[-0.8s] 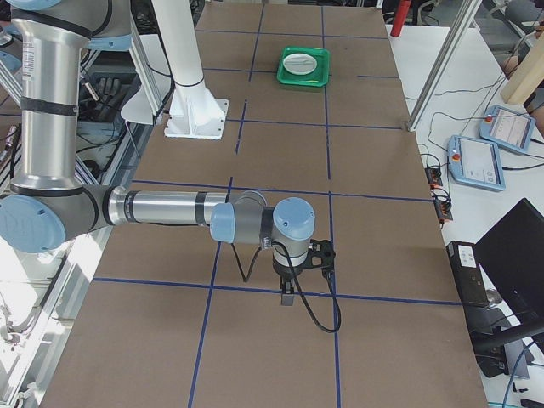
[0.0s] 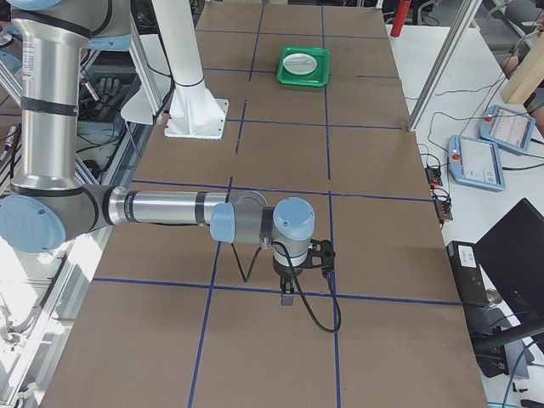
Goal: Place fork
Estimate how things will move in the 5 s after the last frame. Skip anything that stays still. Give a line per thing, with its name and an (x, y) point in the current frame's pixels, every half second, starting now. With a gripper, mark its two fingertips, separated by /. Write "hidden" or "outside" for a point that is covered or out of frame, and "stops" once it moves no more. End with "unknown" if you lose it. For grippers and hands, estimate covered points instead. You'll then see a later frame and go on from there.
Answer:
right gripper: outside outside (311, 35)/(311, 32) (309, 46)/(309, 43) (306, 59)/(306, 56) (306, 63)/(306, 60) (306, 64)/(306, 61) (305, 65)/(305, 62) (305, 65)/(305, 63) (305, 62)/(305, 60) (305, 59)/(305, 57)

